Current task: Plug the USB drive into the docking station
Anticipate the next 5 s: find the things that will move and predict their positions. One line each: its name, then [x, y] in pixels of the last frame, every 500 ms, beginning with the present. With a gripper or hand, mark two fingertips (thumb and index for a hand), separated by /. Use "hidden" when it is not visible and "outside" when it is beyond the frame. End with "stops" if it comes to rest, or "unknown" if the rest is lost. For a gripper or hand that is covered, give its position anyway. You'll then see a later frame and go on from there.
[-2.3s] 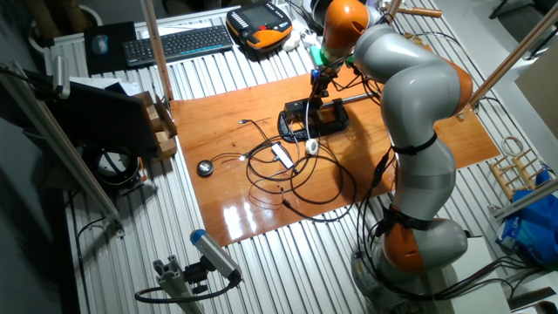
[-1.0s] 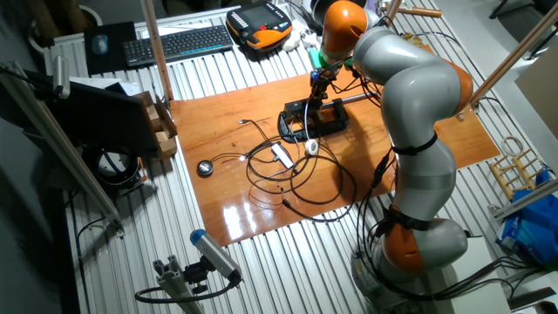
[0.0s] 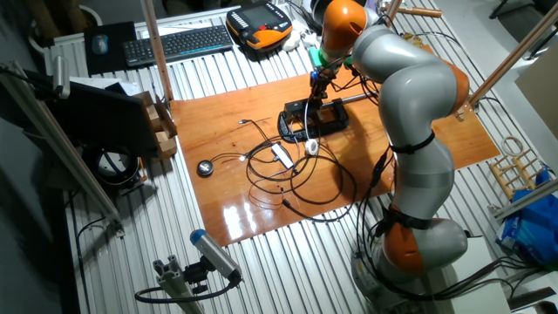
gripper: [311, 100]/[311, 101] [311, 100]/[311, 102] [311, 100]/[311, 102] [311, 100]/[312, 102] [311, 94]/[314, 103] [314, 88]/[318, 98] [316, 90]/[317, 92] [311, 91]/[311, 91] [308, 91]/[308, 91] [314, 92]/[314, 92] [316, 95]/[316, 95]

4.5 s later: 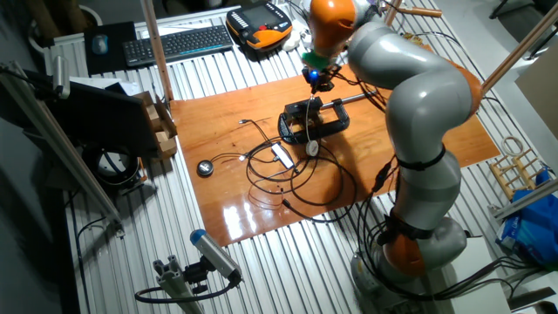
human hand: outside outside outside [169, 14]/[177, 17] [171, 20]/[179, 24] [193, 32]/[200, 36] stops

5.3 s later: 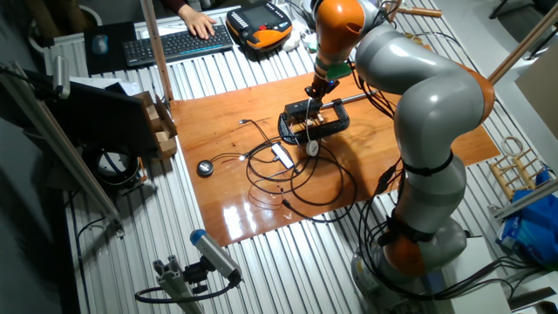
human hand: [195, 34]/[203, 38] [195, 34]/[203, 38] [195, 34]/[203, 38] [195, 34]/[203, 37] [195, 34]/[203, 37] [195, 34]/[203, 37] [195, 34]/[203, 37] [195, 34]/[203, 37] [200, 31]/[208, 34] [211, 22]/[221, 26] [215, 19]/[226, 24]

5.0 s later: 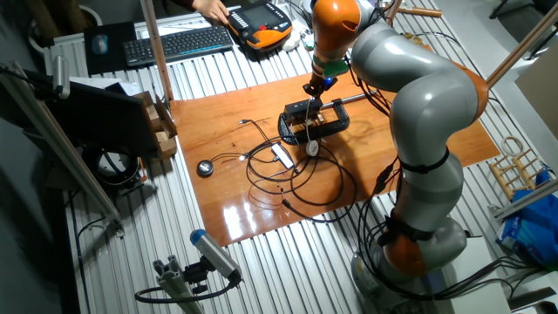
human hand: [215, 19]/[226, 24] [198, 22]/[208, 25] [194, 31]/[203, 33] [200, 31]/[210, 35] [200, 31]/[212, 35] [200, 31]/[213, 36] [200, 31]/[213, 36] [200, 31]/[213, 36] [199, 30]/[211, 34] [197, 28]/[210, 31] [196, 27]/[208, 29]

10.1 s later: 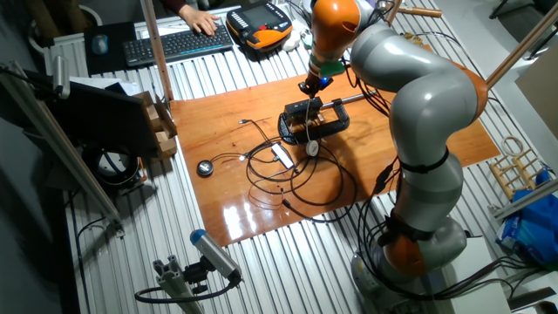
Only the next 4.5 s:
human hand: [200, 31]/[212, 35] [200, 31]/[212, 35] [200, 31]/[212, 35] [200, 31]/[212, 34] [194, 33]/[206, 36] [185, 36]/[197, 40] [176, 38]/[187, 44] [196, 34]/[207, 38] [193, 31]/[204, 33] [192, 28]/[203, 31]

